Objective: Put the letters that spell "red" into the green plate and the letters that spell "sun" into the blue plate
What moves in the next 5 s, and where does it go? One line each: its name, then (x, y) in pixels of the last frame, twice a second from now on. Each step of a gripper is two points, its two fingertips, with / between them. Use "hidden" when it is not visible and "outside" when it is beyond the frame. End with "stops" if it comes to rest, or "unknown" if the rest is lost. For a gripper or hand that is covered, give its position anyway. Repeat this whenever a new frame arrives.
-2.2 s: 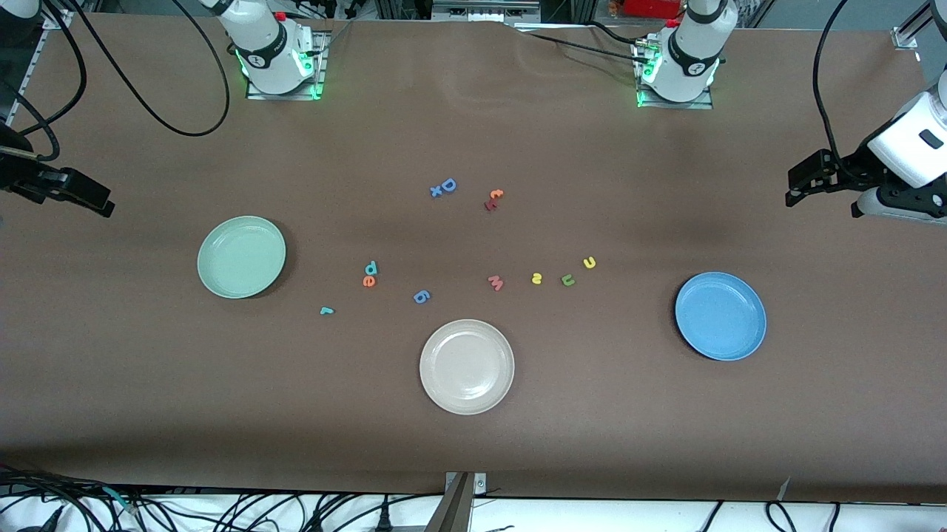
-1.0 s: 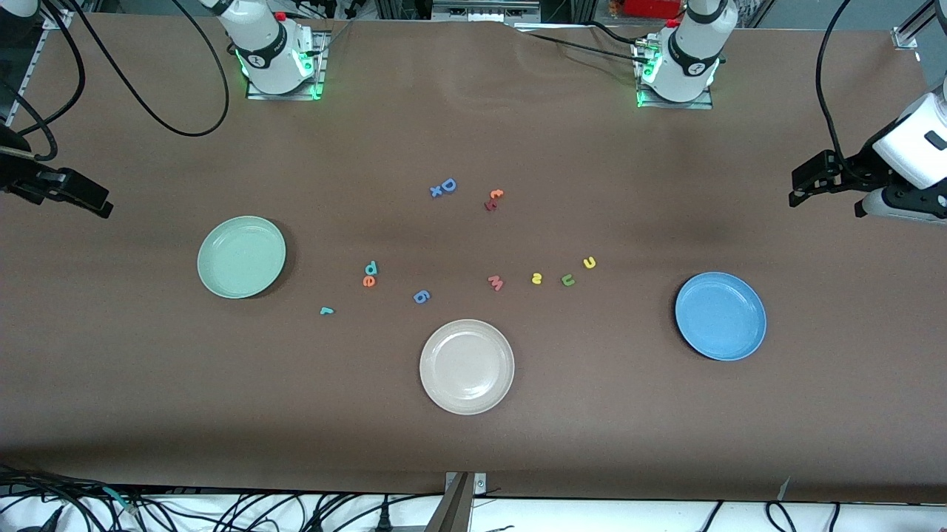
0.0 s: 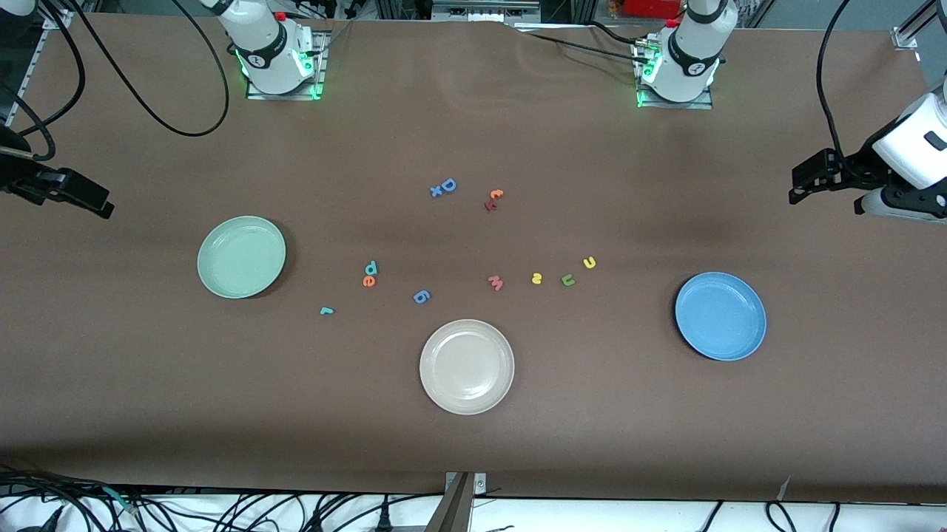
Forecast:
robot's right gripper: (47, 200)/(108, 213) (54, 201)/(112, 213) (53, 202)/(112, 214) (48, 200)/(107, 212) (42, 198)/(101, 211) (41, 198)/(100, 211) (41, 198)/(100, 211) (41, 198)/(100, 211) (45, 199)/(104, 211) (50, 200)/(108, 212) (108, 213)/(160, 229)

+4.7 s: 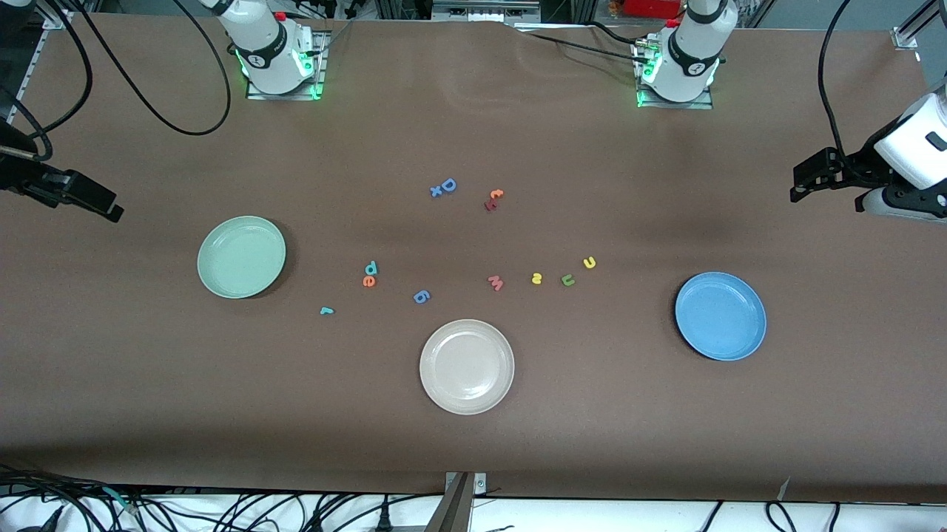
robot's left gripper: (793, 197)/(852, 206) (788, 196)/(846, 206) (740, 206)/(795, 215) (675, 248)/(724, 255) (647, 265)/(694, 272) (626, 270)/(669, 275) (602, 268)/(643, 270) (584, 272)/(622, 274) (574, 269)/(611, 270) (573, 267)/(605, 267) (578, 268)/(596, 268)
robot's right gripper: (62, 203)/(118, 216) (136, 215)/(185, 234) (231, 227)/(274, 253) (272, 254)/(309, 279) (307, 267)/(339, 293) (336, 269)/(364, 292) (350, 273)/(378, 292) (353, 275)/(378, 292) (355, 276)/(377, 291) (358, 276)/(379, 289) (366, 280)/(376, 286)

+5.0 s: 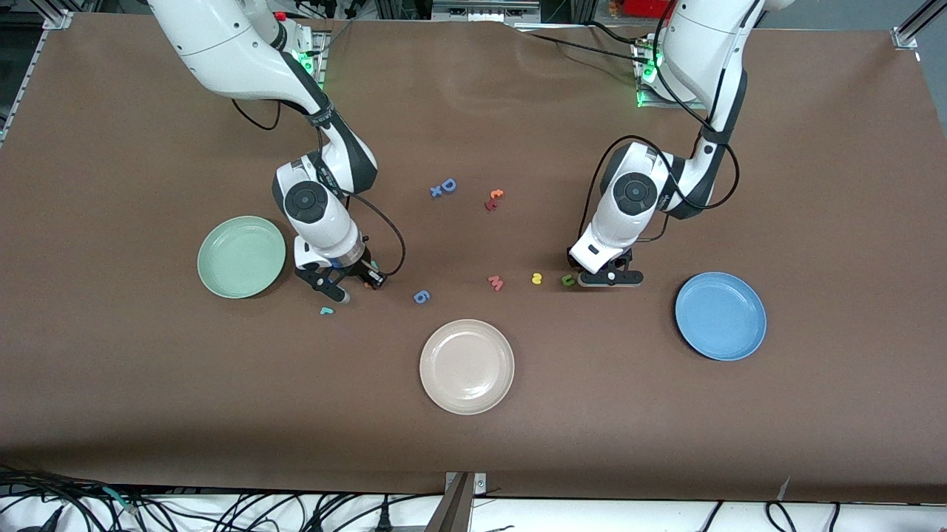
orange letter e: (368, 281) (361, 283) (336, 283) (267, 267) (235, 261) (243, 266) stops
robot's left gripper: (578, 268)/(596, 268) (578, 268)/(596, 268) (579, 266)/(596, 266) (581, 265)/(591, 265) (583, 265)/(593, 265) (611, 273)/(622, 273) (660, 285)/(671, 287) (699, 293)/(710, 297) (726, 310)/(738, 316) (703, 310)/(742, 326) (643, 302)/(682, 310)
robot's right gripper: (366, 280)/(376, 286) (360, 282)/(369, 288) (322, 273)/(332, 279) (240, 252)/(253, 257) (217, 253)/(229, 257) (219, 254)/(241, 261) (257, 251)/(289, 269) (332, 257)/(358, 280) (360, 257)/(384, 280) (362, 257)/(385, 280) (369, 263)/(381, 276)

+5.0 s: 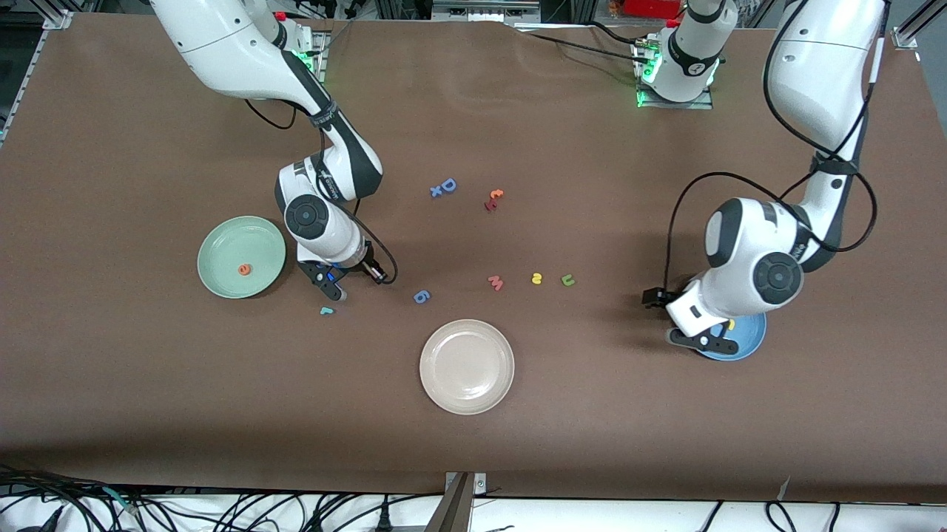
robot's left gripper: (649, 303)/(688, 312) (598, 291)/(638, 293) (580, 283)/(619, 285) (567, 279)/(606, 281) (555, 275)/(593, 276) (554, 273)/(590, 274) (554, 273)/(587, 273) (554, 273)/(581, 273) (554, 275)/(580, 275) stops
robot's right gripper: (368, 263)/(382, 276) (371, 266)/(379, 274) (330, 260)/(339, 268) (259, 241)/(270, 248) (251, 243)/(262, 249) (242, 244)/(273, 260) (276, 273)/(307, 295) (297, 300)/(325, 323) (315, 300)/(341, 322) (322, 306)/(338, 319) (323, 306)/(336, 318)

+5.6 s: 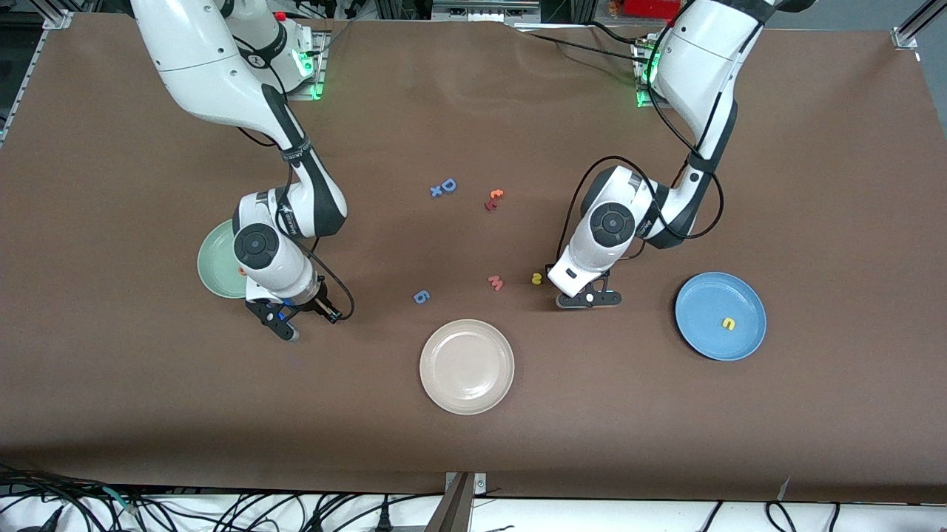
robot's left gripper: (560, 280)/(573, 279) (562, 282)/(575, 282) (589, 291)/(603, 292) (653, 298)/(666, 302) (694, 308)/(707, 315) (704, 307)/(728, 319) (678, 305)/(717, 320) (605, 290)/(645, 301) (571, 287)/(610, 300) (536, 285)/(574, 297) (523, 274)/(559, 285)
robot's right gripper: (325, 310)/(333, 316) (314, 301)/(322, 307) (248, 267)/(257, 273) (224, 249)/(234, 254) (217, 244)/(240, 255) (171, 221)/(212, 239) (111, 205)/(160, 224) (76, 199)/(128, 218) (63, 191)/(117, 209) stops

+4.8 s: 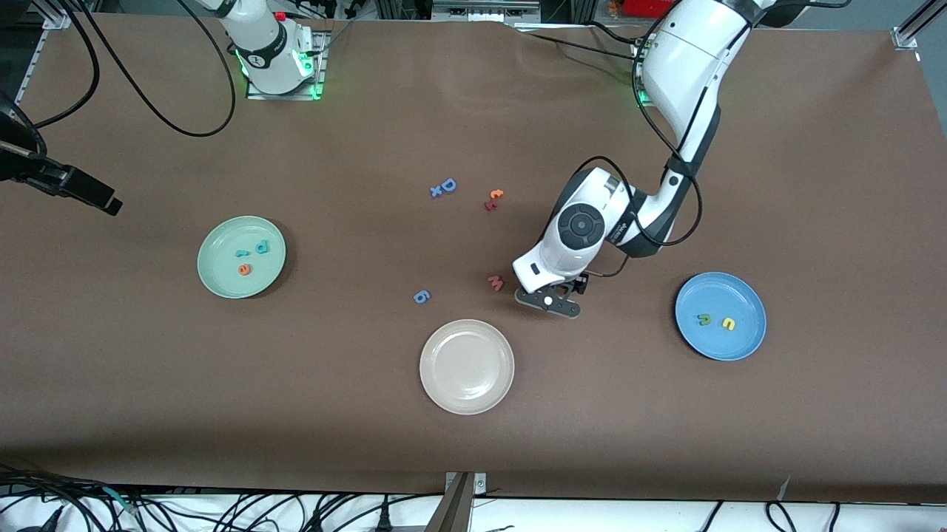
robot's left gripper: (525, 276)/(562, 288) (522, 271)/(558, 282) (521, 271)/(554, 281) (522, 272)/(552, 280) (524, 272)/(546, 278) (528, 273)/(542, 277) (528, 277)/(539, 280) (529, 277)/(538, 280) (555, 288)/(564, 290) (608, 294)/(617, 298) (691, 303)/(700, 308)

